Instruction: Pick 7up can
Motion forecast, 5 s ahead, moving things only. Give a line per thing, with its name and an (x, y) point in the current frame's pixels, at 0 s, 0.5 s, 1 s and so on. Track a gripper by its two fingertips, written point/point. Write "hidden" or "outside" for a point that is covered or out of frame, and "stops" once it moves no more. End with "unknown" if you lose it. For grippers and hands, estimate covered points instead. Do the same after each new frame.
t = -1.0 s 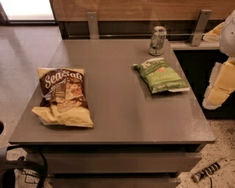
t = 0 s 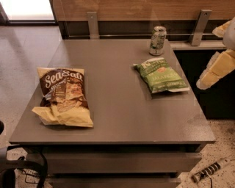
robot gripper: (199, 86)/(214, 32) (192, 76)/(218, 29) (185, 65)/(223, 26) (183, 65)/(220, 27) (171, 59)/(205, 26) (157, 53)/(189, 26) (152, 49)/(182, 27) (146, 46)/(175, 29) (144, 45)/(171, 31) (142, 44)/(165, 33) (145, 41)/(151, 35)

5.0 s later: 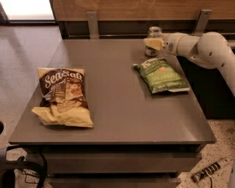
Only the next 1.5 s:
robot gripper: (145, 41)/(151, 35) (145, 41)/(148, 36) (145, 41)/(147, 36) (144, 39)/(146, 33)

